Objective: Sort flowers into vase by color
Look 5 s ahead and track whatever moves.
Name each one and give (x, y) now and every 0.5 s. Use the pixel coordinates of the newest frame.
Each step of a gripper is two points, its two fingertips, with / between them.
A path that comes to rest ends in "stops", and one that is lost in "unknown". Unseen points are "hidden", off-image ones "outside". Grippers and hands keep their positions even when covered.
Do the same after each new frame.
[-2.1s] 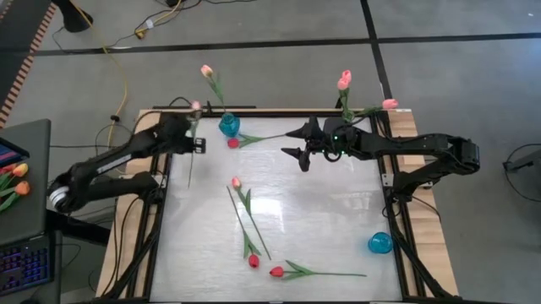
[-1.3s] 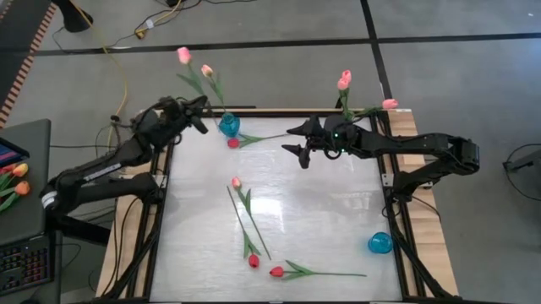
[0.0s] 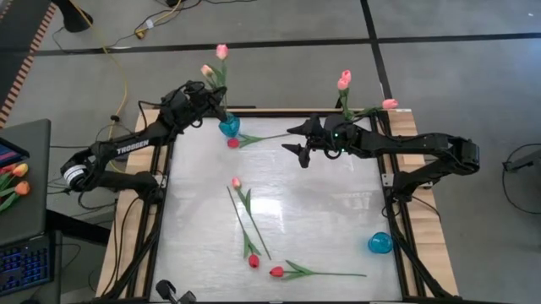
pink tulip: (221, 82) (230, 89) (236, 93) (242, 99) stops
robot's left gripper: (226, 88)/(226, 88) (232, 95)/(232, 95) (231, 97)/(233, 99) (222, 101)/(226, 105) (234, 133)/(236, 137) (238, 161)/(238, 166) (245, 196)/(242, 201) (258, 220)/(254, 224) (255, 217)/(251, 220) (252, 216)/(248, 219) (252, 213)/(252, 213)
robot's right gripper: (282, 145)/(287, 131) (282, 145)/(287, 131) (282, 145)/(287, 131) (282, 145)/(287, 131) (280, 159)/(283, 143) (288, 191)/(290, 174) (287, 193)/(293, 181) (296, 218)/(300, 204) (298, 224)/(302, 210) (295, 215)/(300, 201) (294, 213)/(299, 200)

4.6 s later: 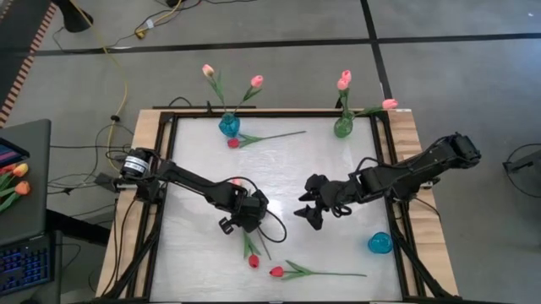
pink tulip: (250, 214) (247, 209) (238, 203) (230, 196) (249, 195) (263, 192) (264, 191) (263, 189) (262, 191) (265, 196) (295, 149)
robot's left gripper: (251, 216)/(247, 220) (255, 211)/(255, 211) (244, 199)/(244, 199) (239, 194)/(239, 194) (259, 190)/(259, 190) (274, 185)/(274, 185) (274, 183)/(274, 183) (274, 183)/(274, 183) (274, 181)/(276, 181) (279, 150)/(277, 153) (272, 122)/(270, 132)
robot's right gripper: (294, 214)/(300, 200) (294, 213)/(299, 200) (293, 208)/(298, 195) (295, 212)/(292, 193) (284, 195)/(284, 176) (279, 187)/(279, 172) (277, 181)/(277, 169) (277, 177)/(277, 175) (277, 179)/(277, 179) (277, 191)/(277, 191) (295, 165)/(295, 165)

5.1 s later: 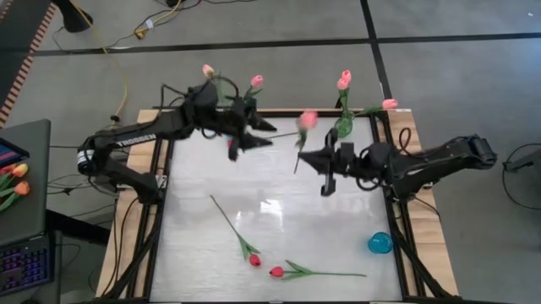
pink tulip: (303, 138) (299, 136) (296, 133) (295, 130) (295, 130) (295, 130) (294, 129) (287, 113) (255, 79) (238, 74) (227, 77)
robot's left gripper: (277, 131)/(273, 142) (291, 133)/(290, 146) (293, 141)/(291, 153) (294, 142)/(292, 154) (294, 140)/(293, 150) (294, 142)/(293, 144) (293, 142)/(293, 142) (288, 132)/(288, 132) (252, 93)/(252, 93) (231, 79)/(231, 79) (225, 88)/(225, 88)
robot's right gripper: (298, 156)/(298, 155) (290, 154)/(290, 154) (290, 152)/(290, 152) (289, 148)/(290, 148) (289, 148)/(289, 148) (289, 148)/(289, 148) (289, 149)/(289, 147) (287, 150)/(289, 139) (286, 146)/(290, 132) (286, 141)/(291, 128) (287, 137)/(291, 126)

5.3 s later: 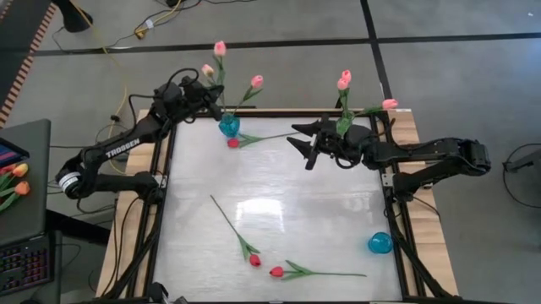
pink tulip: (221, 79) (221, 85) (221, 91) (221, 96) (220, 97) stops
robot's left gripper: (224, 87)/(224, 87) (227, 88)/(227, 88) (226, 99)/(226, 99) (223, 105)/(223, 105) (220, 110)/(225, 114) (209, 122)/(216, 128) (216, 138)/(221, 145) (219, 141)/(224, 148) stops
robot's right gripper: (286, 138)/(291, 127) (286, 138)/(291, 127) (286, 138)/(291, 127) (286, 138)/(291, 127) (286, 140)/(291, 128) (283, 153)/(286, 140) (259, 158)/(261, 146) (264, 144)/(267, 134) (287, 135)/(290, 125) (290, 142)/(291, 132) (291, 141)/(291, 140)

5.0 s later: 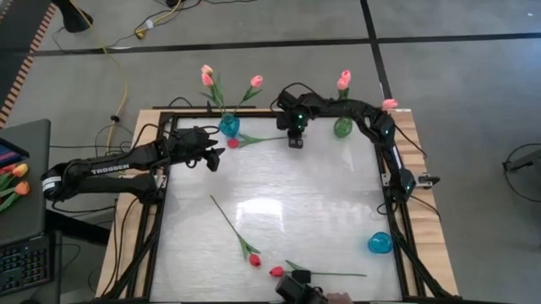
red tulip: (260, 140) (254, 152) (253, 144) (265, 131) (291, 146) (302, 161) (306, 151) (299, 154) (295, 154) (298, 150) (302, 144)
robot's left gripper: (218, 143)/(225, 149) (222, 147)/(227, 154) (228, 143)/(230, 152) (232, 153)/(232, 161) (283, 171)/(285, 180) (327, 175)/(331, 188) (332, 178)/(333, 189) (327, 176)/(328, 179) (326, 171)/(328, 178) (325, 164)/(328, 173) (323, 157)/(325, 166)
robot's right gripper: (291, 141)/(291, 140) (288, 148)/(288, 148) (289, 145)/(289, 145) (306, 138)/(306, 138) (324, 165)/(324, 165) (329, 187)/(329, 187) (326, 180)/(326, 180) (328, 178)/(328, 178) (328, 177)/(328, 177) (329, 175)/(329, 175) (330, 171)/(330, 171)

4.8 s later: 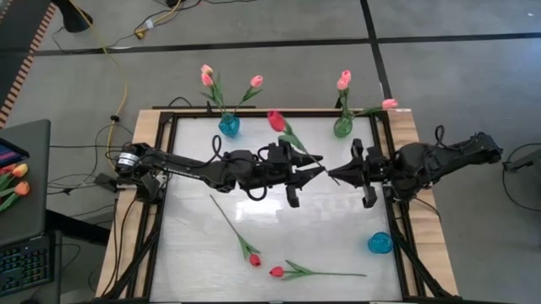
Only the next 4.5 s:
red tulip: (300, 146) (304, 141) (304, 140) (317, 151) (339, 170) (361, 189) (368, 198) stops
robot's left gripper: (324, 158)/(326, 167) (323, 154)/(325, 163) (324, 157)/(324, 157) (325, 168)/(325, 168) (336, 193)/(336, 193) (372, 218)/(372, 218) stops
robot's right gripper: (329, 173)/(329, 173) (330, 171)/(330, 170) (330, 170)/(330, 169) (331, 177)/(329, 166) (351, 176)/(351, 165) (359, 173)/(361, 161) (363, 171)/(364, 160) stops

